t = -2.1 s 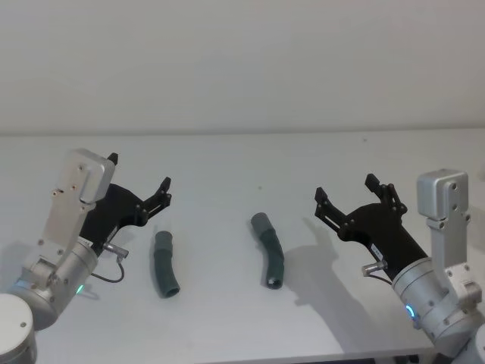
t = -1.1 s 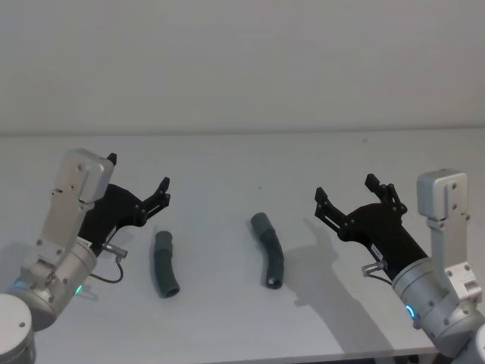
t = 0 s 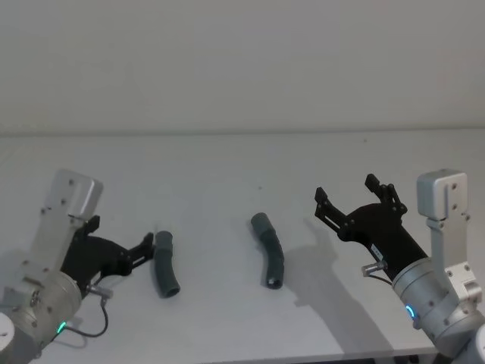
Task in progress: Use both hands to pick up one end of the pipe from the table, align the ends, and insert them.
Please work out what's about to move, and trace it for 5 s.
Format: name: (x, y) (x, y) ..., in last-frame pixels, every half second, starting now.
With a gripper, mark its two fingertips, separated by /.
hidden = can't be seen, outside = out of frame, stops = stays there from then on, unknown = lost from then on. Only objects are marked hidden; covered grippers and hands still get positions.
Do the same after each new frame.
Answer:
robot's left gripper: (100, 218)/(149, 236) (119, 227)/(166, 248) (129, 234)/(175, 253) (136, 233)/(181, 251) (144, 231)/(189, 249) (144, 235)/(189, 252) (142, 240)/(187, 257) (148, 246)/(187, 260) (150, 247)/(185, 259) (152, 248)/(183, 259) (154, 249)/(181, 258)

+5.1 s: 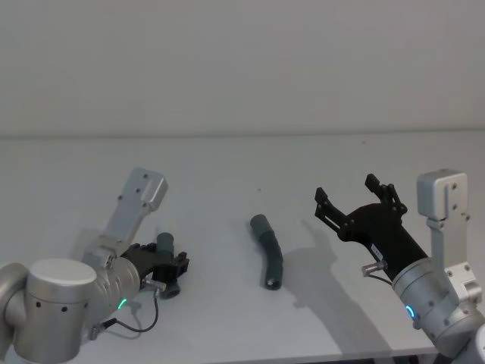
gray hose with translucent connector: (165, 262) (165, 264) (162, 267) (162, 266) (163, 247) (165, 218) (166, 189) (167, 194) (161, 208) (156, 212) (155, 215)
robot's left gripper: (155, 249)/(181, 258) (158, 249)/(179, 257) (158, 255)/(176, 261) (160, 256)/(176, 261) (160, 220)/(176, 226) (161, 178)/(176, 185) (171, 166)/(185, 177) (178, 181)/(188, 194) (173, 196)/(180, 212) (169, 203)/(175, 218) (169, 207)/(174, 223)
robot's right gripper: (319, 190)/(368, 176) (319, 190)/(368, 176) (319, 190)/(368, 176) (319, 190)/(368, 176) (319, 190)/(368, 176) (319, 190)/(368, 176) (303, 184)/(352, 168) (263, 195)/(311, 174) (258, 228)/(304, 203) (262, 248)/(306, 222) (260, 250)/(303, 226)

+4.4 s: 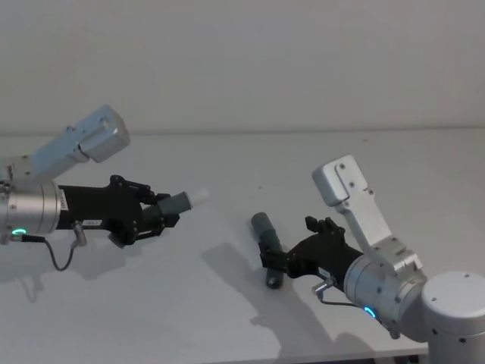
gray hose with translucent connector: (156, 212) (155, 214) (155, 217) (155, 217) (154, 216) (153, 215) (152, 215) (152, 216) (152, 216) (151, 221) (151, 232)
gray hose with socket end: (271, 249) (271, 249) (271, 249) (271, 249) (271, 249) (274, 249) (280, 246) (277, 232) (270, 211) (261, 193) (252, 180)
robot's left gripper: (170, 201)/(176, 217) (169, 206)/(174, 222) (170, 208)/(175, 223) (169, 208)/(175, 223) (167, 207)/(173, 222) (166, 206)/(172, 221) (166, 206)/(171, 221) (165, 206)/(171, 221) (166, 204)/(171, 220) (167, 212)/(171, 229) (165, 223)/(167, 240)
robot's right gripper: (262, 245)/(306, 219) (261, 251)/(304, 226) (258, 248)/(301, 226) (256, 251)/(298, 229) (257, 254)/(298, 233) (265, 251)/(291, 238) (277, 248)/(287, 243) (275, 242)/(285, 238) (267, 218)/(276, 212) (257, 195)/(264, 187) (248, 186)/(254, 177)

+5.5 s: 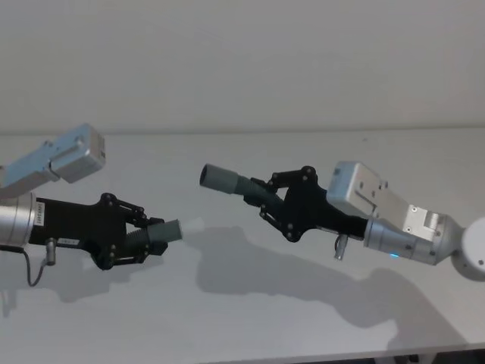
gray hose with translucent connector: (149, 237) (148, 238) (148, 239) (150, 242) (153, 247) (157, 251) (163, 256) (166, 258) (167, 257) (171, 255) (174, 253)
gray hose with socket end: (249, 190) (253, 206) (257, 222) (261, 232) (265, 238) (269, 242) (270, 240) (271, 239) stops
robot's left gripper: (163, 227)/(165, 245) (161, 228)/(163, 247) (161, 230)/(163, 248) (163, 232)/(165, 250) (165, 237)/(167, 254) (172, 243)/(173, 261) (178, 248)/(179, 266) (180, 249)/(182, 267) (182, 250)/(183, 267) (185, 247)/(186, 265) (189, 246)/(190, 263)
robot's right gripper: (246, 196)/(250, 185) (256, 223)/(257, 212) (257, 233)/(258, 221) (259, 237)/(260, 226) (266, 244)/(266, 233) (267, 245)/(267, 235) (268, 244)/(268, 234) (270, 243)/(270, 233) stops

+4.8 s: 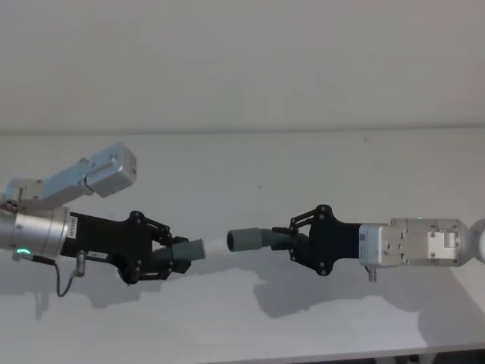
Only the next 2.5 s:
gray hose with translucent connector: (173, 254) (176, 251) (179, 247) (186, 245) (189, 243) (193, 242)
robot's left gripper: (187, 246)/(188, 264) (191, 243)/(192, 260) (194, 239)/(195, 256) (202, 237)/(203, 254) (204, 235)/(205, 252) (208, 234)/(209, 251)

